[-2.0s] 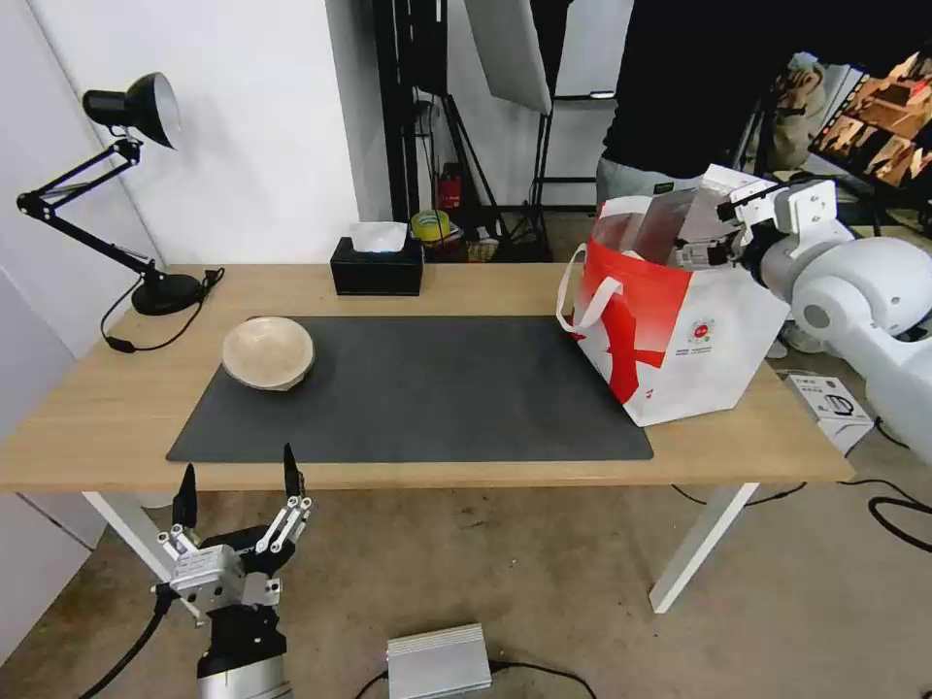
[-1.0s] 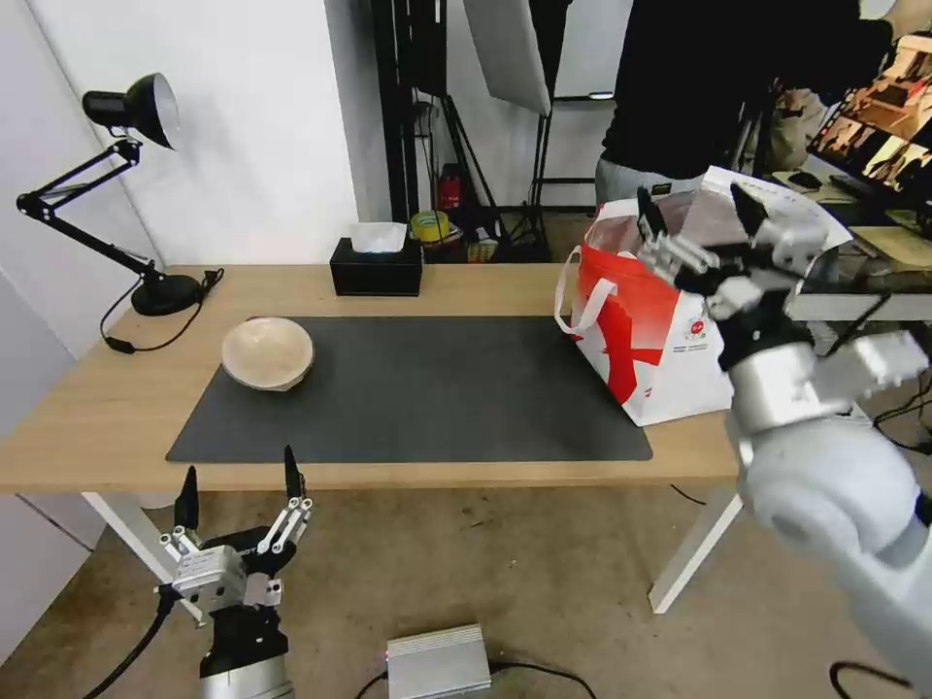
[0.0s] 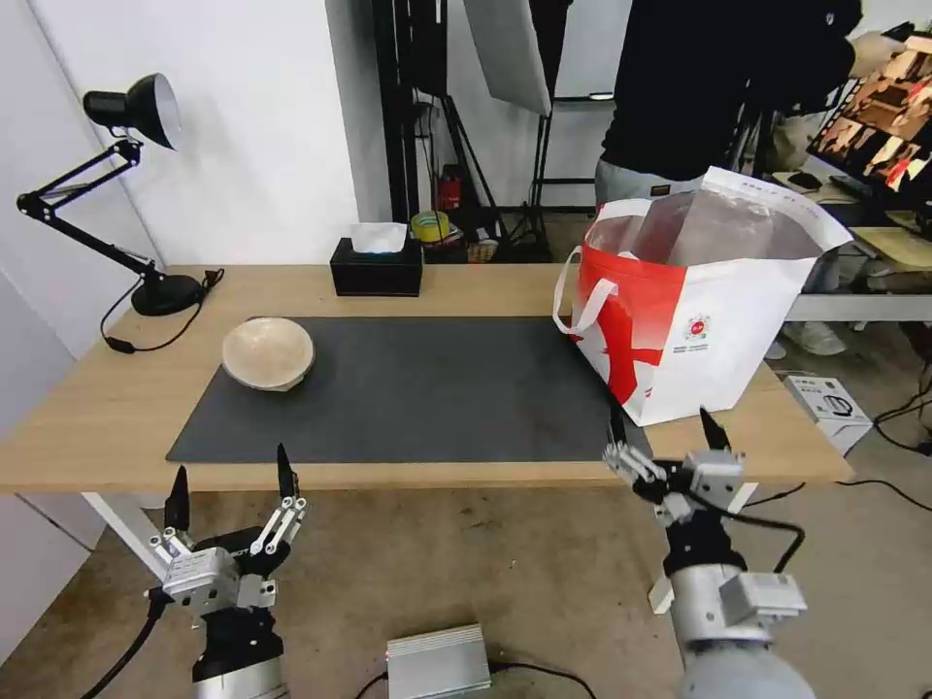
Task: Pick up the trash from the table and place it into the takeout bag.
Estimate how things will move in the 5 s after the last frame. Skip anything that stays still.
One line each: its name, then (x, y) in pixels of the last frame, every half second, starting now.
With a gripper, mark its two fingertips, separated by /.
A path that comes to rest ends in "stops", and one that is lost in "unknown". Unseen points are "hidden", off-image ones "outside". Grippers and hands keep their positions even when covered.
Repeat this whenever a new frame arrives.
robot's left gripper: (181, 476)/(283, 450) (177, 475)/(280, 450) (181, 476)/(283, 450) (184, 477)/(285, 452) (163, 468)/(266, 440) (118, 454)/(212, 415) (78, 451)/(146, 398) (144, 459)/(189, 401) (161, 454)/(207, 398) (175, 445)/(219, 388) (189, 428)/(230, 373)
robot's right gripper: (701, 403)/(615, 399) (706, 456)/(619, 451) (706, 476)/(618, 473) (699, 478)/(612, 478) stops

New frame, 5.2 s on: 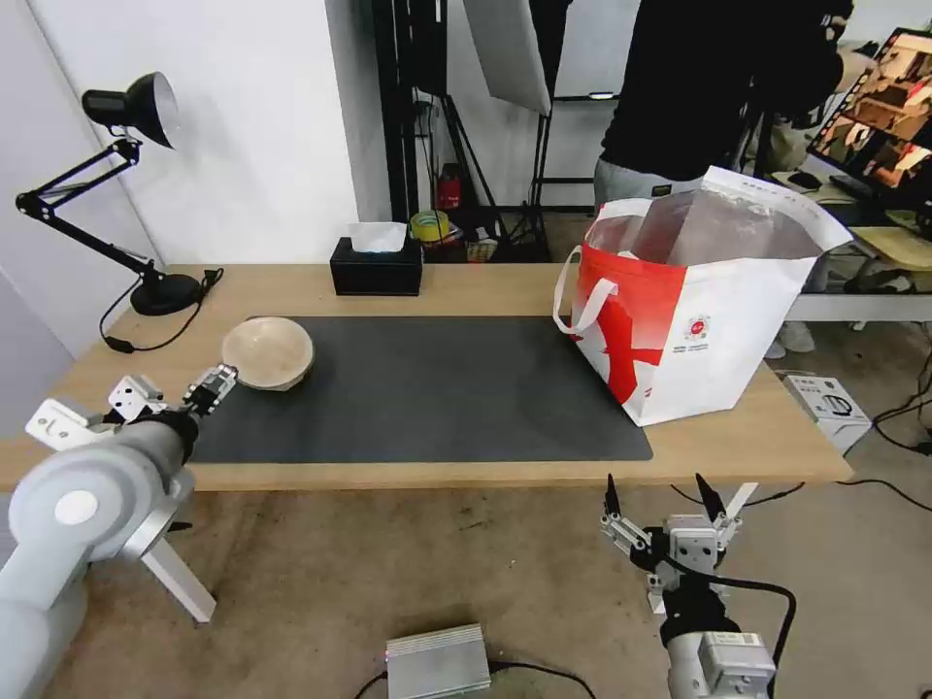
beige disposable bowl: (268, 354) (268, 354) (268, 354) (268, 354) (268, 354) (269, 354) (274, 352) (282, 348) (284, 336) (317, 264) (394, 191)
robot's left gripper: (193, 421)/(235, 367) (198, 415)/(238, 363) (221, 415)/(259, 365) (244, 400)/(281, 353) (259, 399)/(294, 353) (261, 403)/(297, 359) (276, 396)/(301, 365) (282, 383)/(287, 377) (272, 377)/(272, 376) (301, 307)/(301, 307) (376, 233)/(376, 233)

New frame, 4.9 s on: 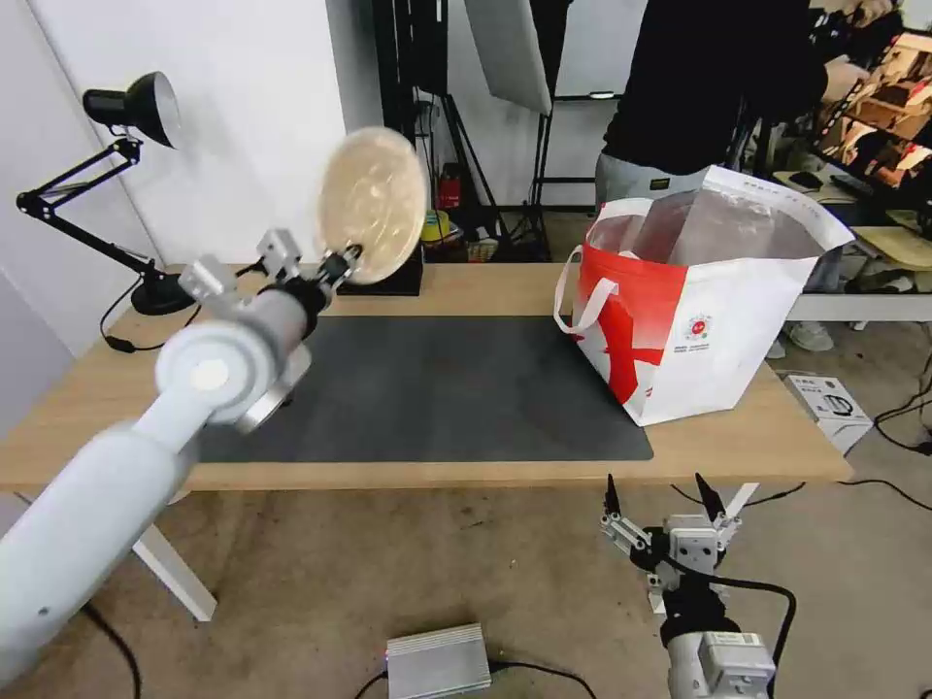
beige disposable bowl: (373, 205) (472, 153) (544, 141) (588, 143) (613, 157) (651, 141) (644, 166) (636, 191) (648, 199) (673, 236) hidden
robot's left gripper: (362, 245)/(362, 244) (448, 195)/(448, 195) (535, 191)/(535, 191) (567, 188)/(567, 188) (589, 198)/(590, 198) (620, 184)/(620, 184) (626, 195)/(626, 195) (605, 221)/(605, 221) (615, 228)/(615, 228) (618, 229)/(644, 229) (613, 229)/(664, 232)

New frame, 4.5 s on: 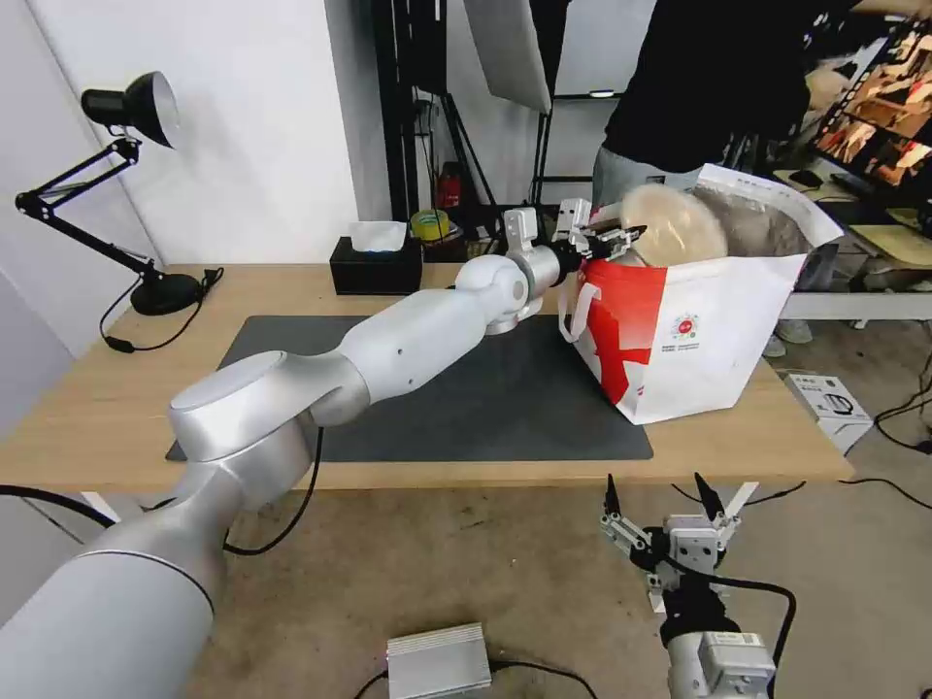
robot's left gripper: (618, 229)/(644, 229) (613, 229)/(664, 232) (599, 187)/(654, 189) (507, 106)/(572, 112) (327, 148)/(400, 163) (245, 284)/(322, 297) (183, 397)/(273, 397) (212, 452)/(305, 448) (266, 479)/(352, 477) (292, 488)/(376, 485) (293, 490)/(376, 487)

